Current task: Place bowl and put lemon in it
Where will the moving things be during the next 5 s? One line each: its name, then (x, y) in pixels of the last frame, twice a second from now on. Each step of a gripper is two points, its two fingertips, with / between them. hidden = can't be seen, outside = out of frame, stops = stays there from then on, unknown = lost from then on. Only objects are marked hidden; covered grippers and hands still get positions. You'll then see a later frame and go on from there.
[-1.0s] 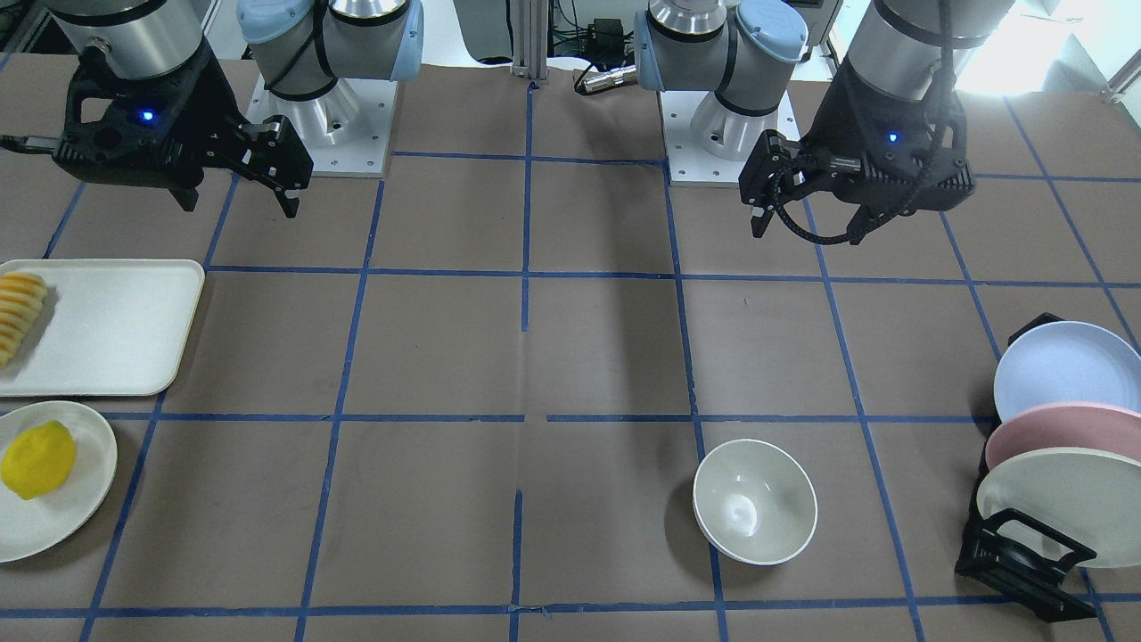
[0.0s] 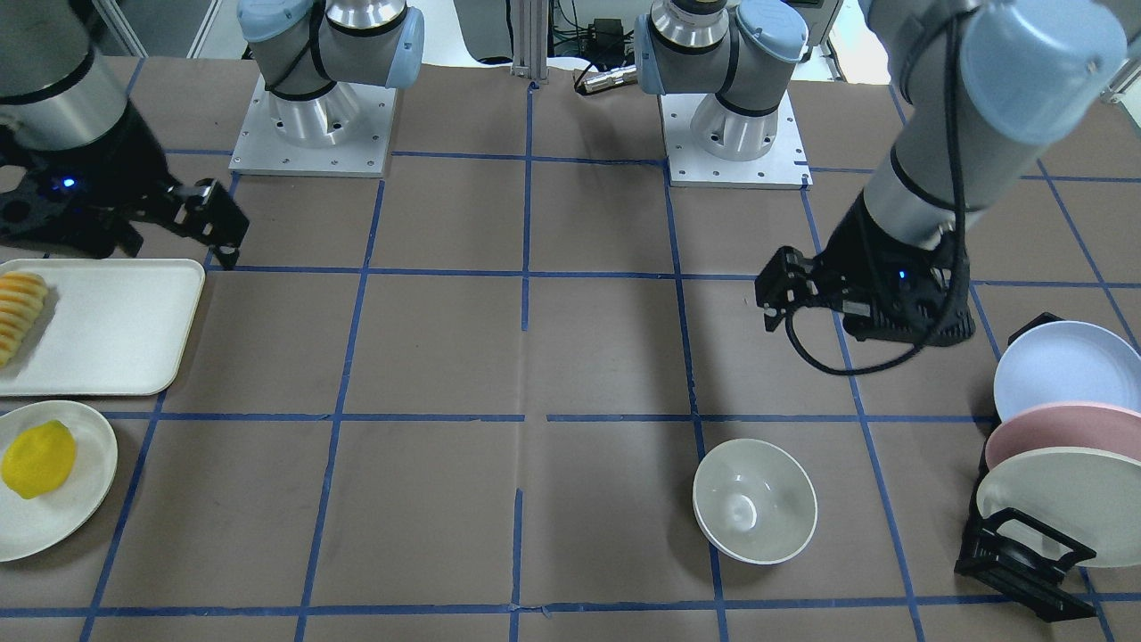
white bowl: (754, 501) (754, 501) (754, 501) (754, 499) (749, 495) (667, 469) (554, 431) (515, 417) stops
yellow lemon: (37, 458) (37, 458) (37, 458) (37, 458) (37, 454) (40, 424) (50, 397) (182, 379) (316, 385) (402, 406) (487, 427)
robot's left gripper: (852, 334)/(771, 325) (866, 481)/(796, 472) (844, 512)/(781, 502) (823, 509)/(779, 502) (795, 506)/(794, 505) (692, 486)/(692, 486) (574, 436)/(574, 436) (566, 424)/(566, 424) (585, 420)/(564, 418) (714, 386)/(638, 381) (790, 306)/(707, 292)
robot's right gripper: (233, 264)/(144, 252) (72, 378)/outside (47, 453)/outside (77, 477)/(4, 475) (81, 461)/(28, 459) (63, 433)/(14, 431) (66, 405)/(12, 402) (224, 388)/(169, 381) (363, 379)/(311, 370) (442, 404)/(393, 396) (524, 426)/(478, 418)

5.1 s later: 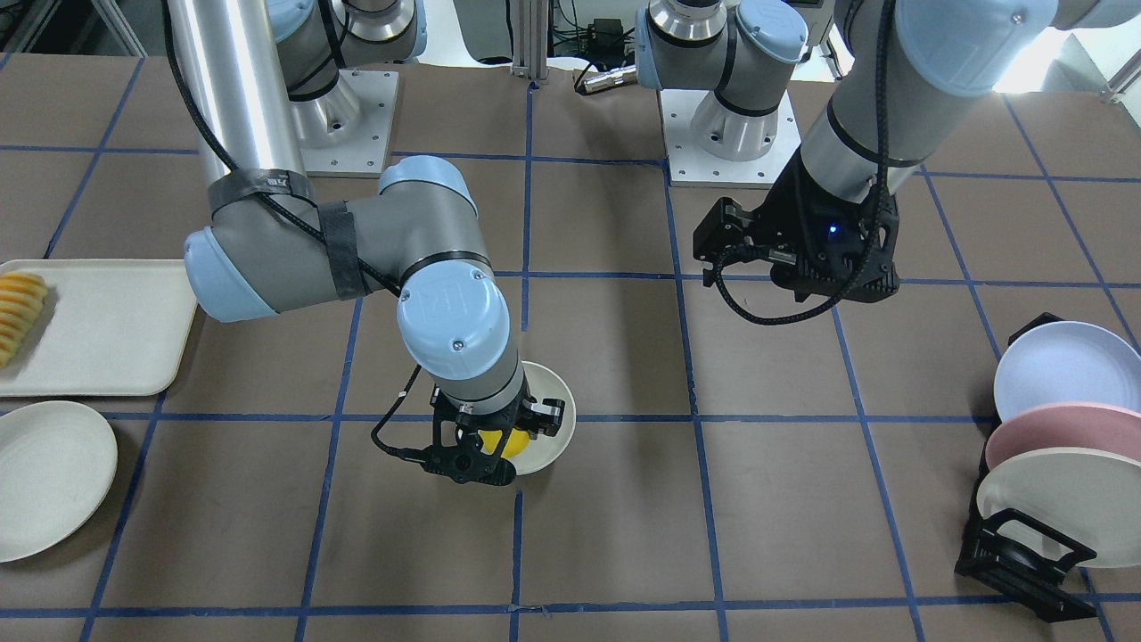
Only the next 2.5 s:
yellow lemon: (505, 432) (514, 429) (523, 427) (533, 425) stops
robot's left gripper: (792, 296)/(710, 282) (819, 272)/(734, 262) (827, 258)/(741, 252) stops
robot's right gripper: (532, 427)/(487, 419) (541, 421)/(499, 413) (544, 416)/(492, 407) (534, 404)/(464, 391) (382, 344)/(303, 325) (290, 265)/(208, 241)

